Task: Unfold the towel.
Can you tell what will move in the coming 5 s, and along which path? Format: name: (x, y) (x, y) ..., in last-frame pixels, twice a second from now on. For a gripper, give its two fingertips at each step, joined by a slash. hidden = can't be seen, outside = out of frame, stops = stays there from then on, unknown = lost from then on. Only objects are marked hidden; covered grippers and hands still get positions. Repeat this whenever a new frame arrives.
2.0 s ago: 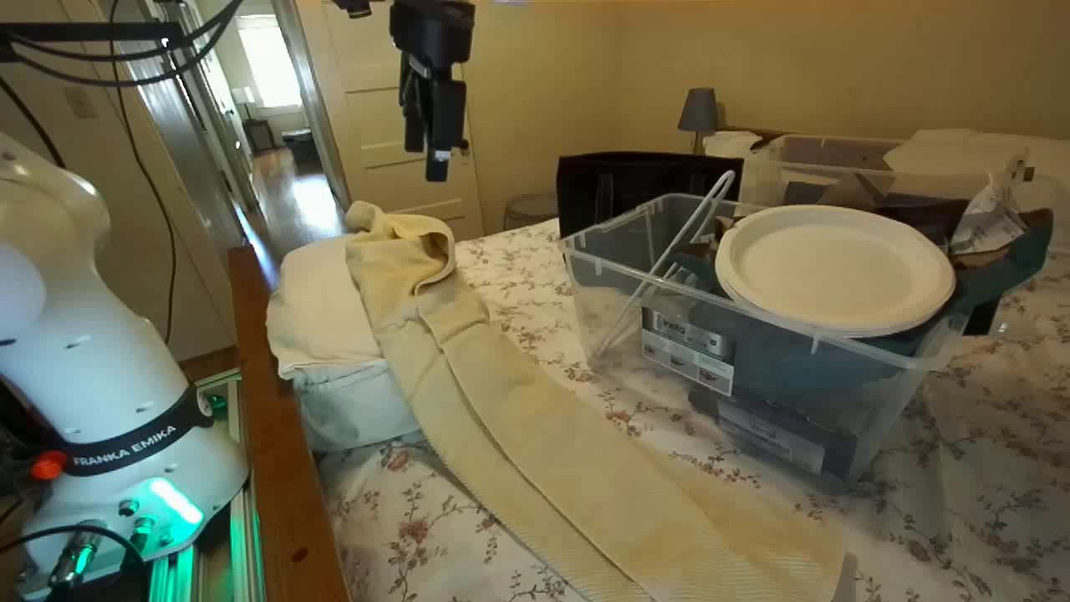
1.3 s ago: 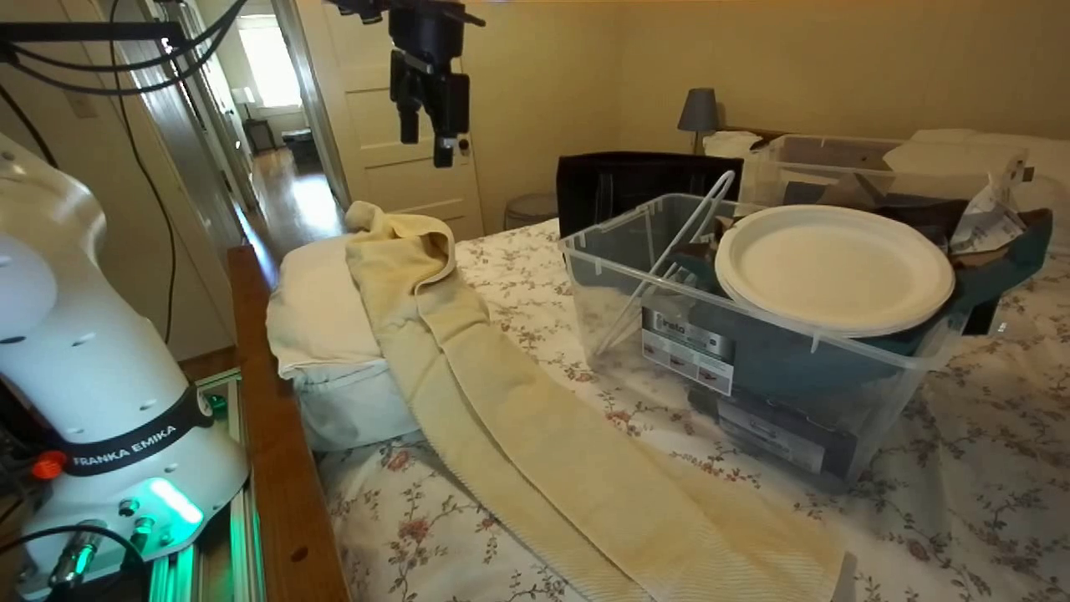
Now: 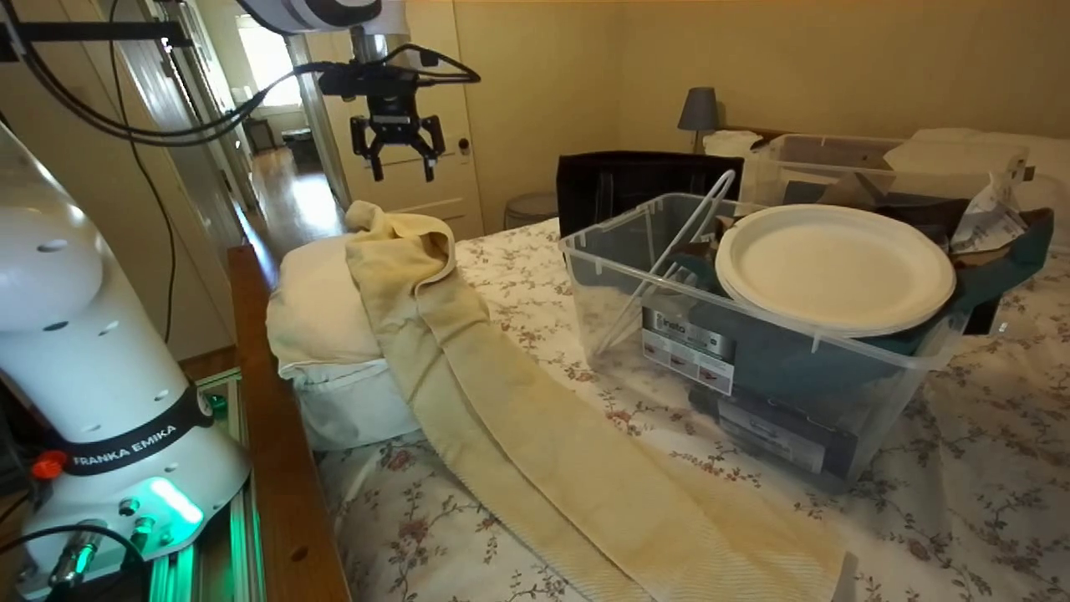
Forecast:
gripper: (429, 181)/(383, 181) (448, 207)/(406, 217) (451, 209)/(410, 223) (461, 219)/(432, 237) (462, 231)/(453, 239) (484, 194)/(483, 196) (521, 208)/(514, 211) (465, 209)/(438, 215) (437, 201)/(403, 208) (435, 234)/(410, 236) (409, 216)/(403, 217)

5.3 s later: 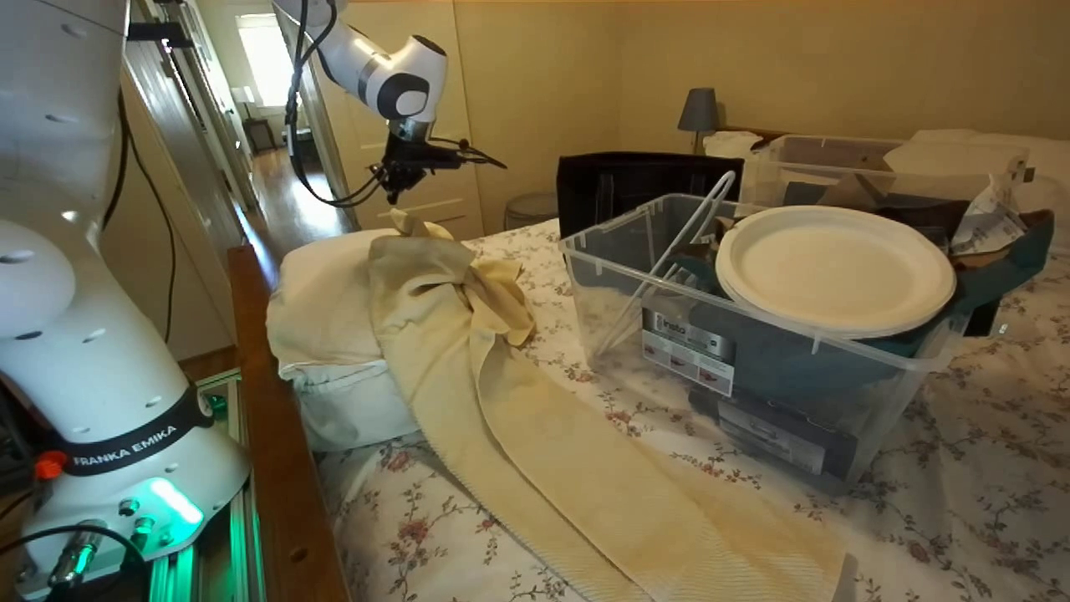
pale yellow towel: (557, 448) (557, 448) (557, 448) (557, 448) (557, 448) (549, 433) stops
gripper: (392, 204)/(392, 204) (415, 206)/(401, 208) (433, 220)/(405, 222) (423, 232)/(414, 232) (411, 227)/(409, 227) (324, 194)/(322, 194) (293, 194)/(281, 196) (358, 176)/(328, 184) (373, 190)/(336, 194) (371, 191)/(334, 192) (373, 217)/(336, 213)

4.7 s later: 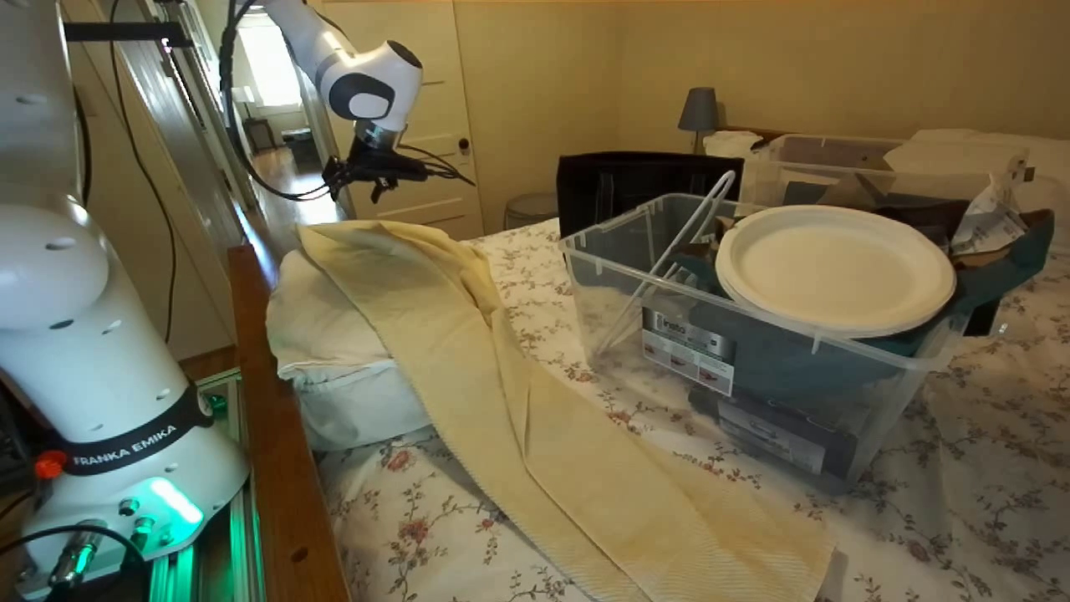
pale yellow towel: (542, 430) (542, 430) (542, 430) (542, 430) (542, 430) (535, 420) (518, 397) (506, 386) (496, 378) stops
gripper: (372, 203)/(335, 201) (373, 228)/(338, 224) (381, 230)/(345, 226) (379, 230)/(354, 227) (371, 233)/(360, 232) (353, 220)/(352, 220) (298, 203)/(297, 204) (256, 215)/(255, 215) (233, 230)/(232, 230) (219, 243)/(217, 242) (225, 244)/(209, 239)

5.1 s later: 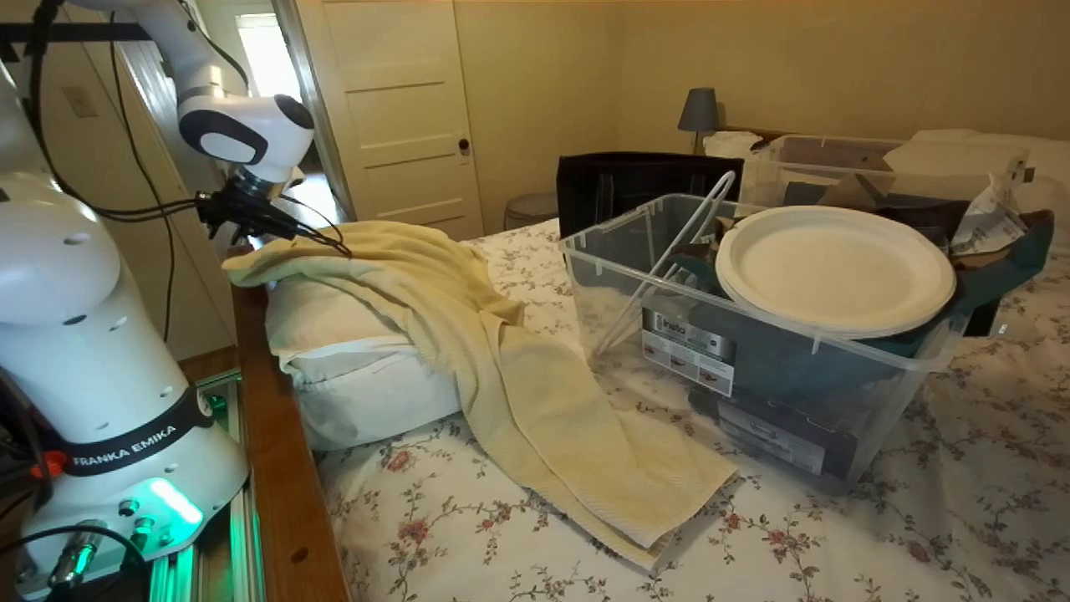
pale yellow towel: (492, 376) (492, 376) (492, 376) (492, 376) (492, 376) (492, 376) (492, 376) (490, 375) (469, 362) (461, 358) (460, 358)
gripper: (232, 243)/(212, 238) (304, 242)/(261, 238) (319, 236)/(270, 234) (369, 252)/(322, 255) (396, 254)/(348, 259) (403, 266)/(357, 270) (395, 284)/(372, 286) (378, 287)/(373, 287) (316, 279)/(311, 278) (296, 281)/(276, 277) (329, 252)/(283, 248)

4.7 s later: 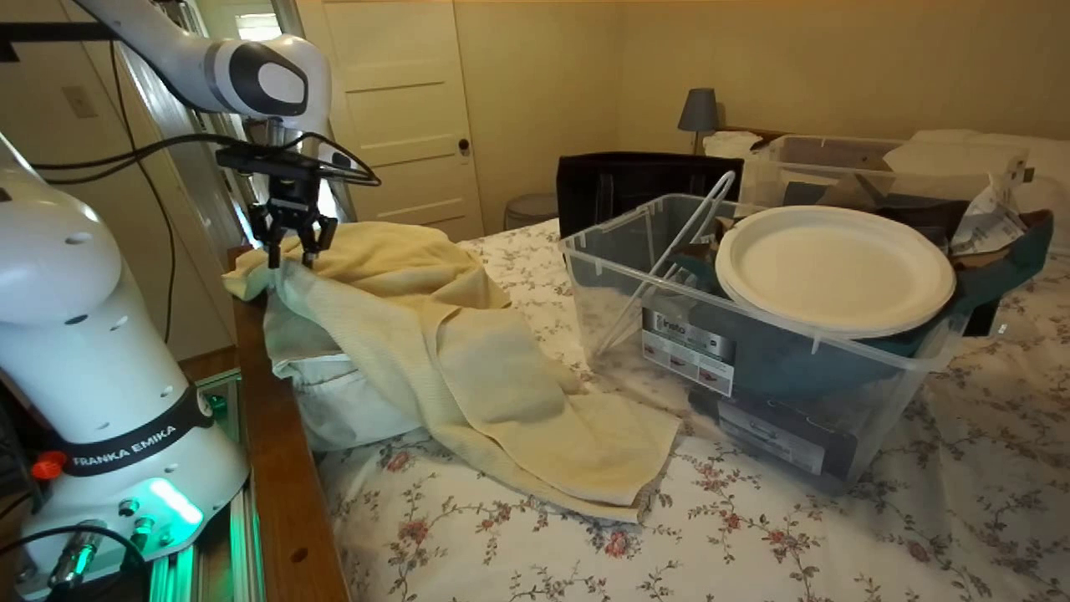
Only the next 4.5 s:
gripper: (307, 273)/(278, 269) (341, 241)/(291, 240) (377, 228)/(329, 228) (417, 253)/(375, 249) (426, 278)/(407, 275) (421, 282)/(418, 282) (442, 264)/(440, 264) (451, 254)/(444, 254) (416, 227)/(388, 230) (365, 173)/(327, 184)

